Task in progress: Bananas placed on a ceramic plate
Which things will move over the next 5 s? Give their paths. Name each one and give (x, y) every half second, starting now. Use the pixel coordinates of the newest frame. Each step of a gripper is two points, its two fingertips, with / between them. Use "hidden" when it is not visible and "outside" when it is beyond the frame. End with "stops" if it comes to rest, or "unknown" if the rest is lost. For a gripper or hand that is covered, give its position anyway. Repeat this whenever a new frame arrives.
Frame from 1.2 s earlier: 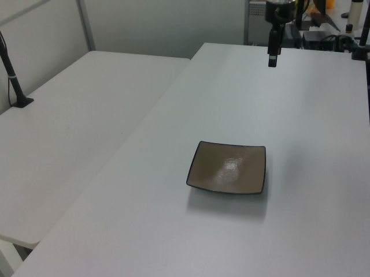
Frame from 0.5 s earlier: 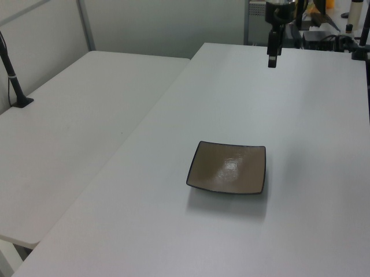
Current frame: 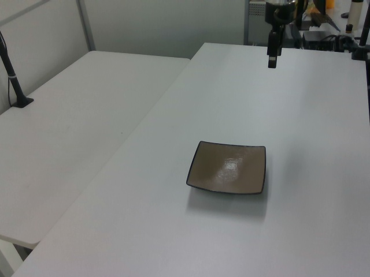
gripper: (277, 56)/(272, 68) (277, 57)/(272, 69) (273, 77)/(269, 87) (264, 113)/(263, 124) (254, 185)/(256, 204) (260, 226)/(265, 252) (254, 255)/outside outside outside outside (226, 256)/(227, 266)

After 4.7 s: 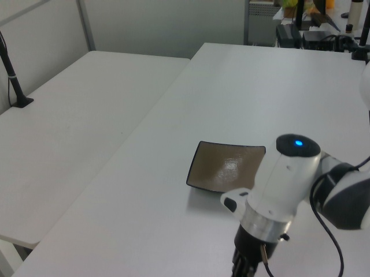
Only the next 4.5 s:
yellow banana: hidden hidden (227, 189) (217, 161) (220, 162) (223, 165) (221, 167) stops
gripper: outside (227, 240)/(228, 250) (226, 183)/(228, 191) (216, 154)/(217, 161) (218, 146)/(218, 157) (224, 135)/(224, 156) (257, 97)/(260, 115) (273, 65)/(269, 78) (285, 57)/(280, 69) (280, 60)/(276, 72)

